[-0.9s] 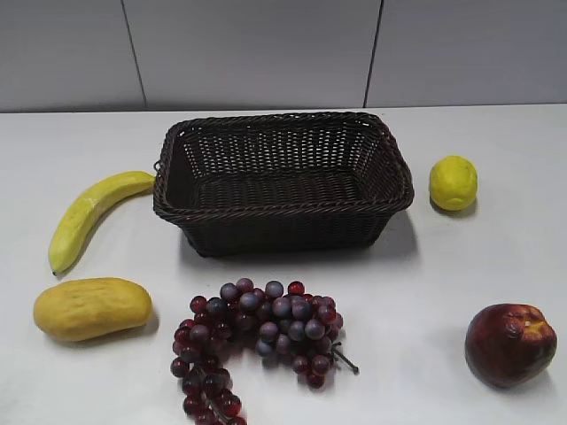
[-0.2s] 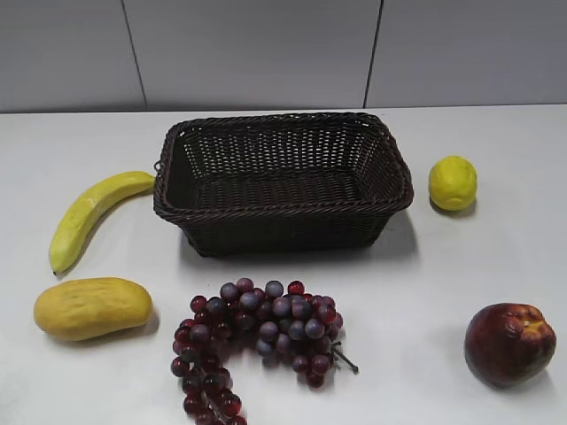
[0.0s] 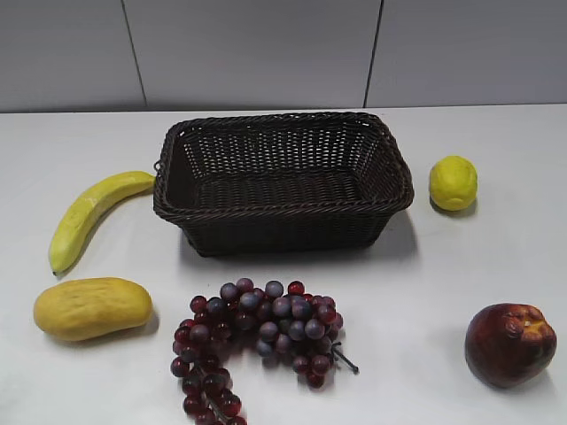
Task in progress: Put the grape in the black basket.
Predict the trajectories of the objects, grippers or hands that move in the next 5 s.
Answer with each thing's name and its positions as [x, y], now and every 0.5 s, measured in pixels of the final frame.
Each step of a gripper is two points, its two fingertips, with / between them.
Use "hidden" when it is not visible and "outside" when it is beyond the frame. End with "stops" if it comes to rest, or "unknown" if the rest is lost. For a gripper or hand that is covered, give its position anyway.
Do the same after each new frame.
bunch of purple grapes: [252, 342] [252, 342] [252, 342] [252, 342] [252, 342] [252, 348] [252, 350] [238, 188] [251, 189] [265, 191] [278, 192]
robot's left gripper: outside outside outside [114, 246]/[129, 308] [220, 284]/[232, 337] [235, 315]/[243, 366] [227, 319]/[229, 341] [240, 114]/[242, 132] outside/[299, 16] [310, 127]/[311, 140] [272, 110]/[285, 156]

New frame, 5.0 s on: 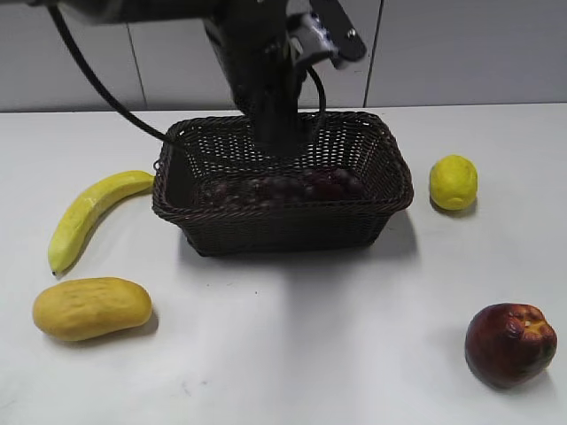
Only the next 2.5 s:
robot's left gripper: [272, 110]/[285, 156] [109, 68]/[148, 95] outside/[16, 104] outside outside outside

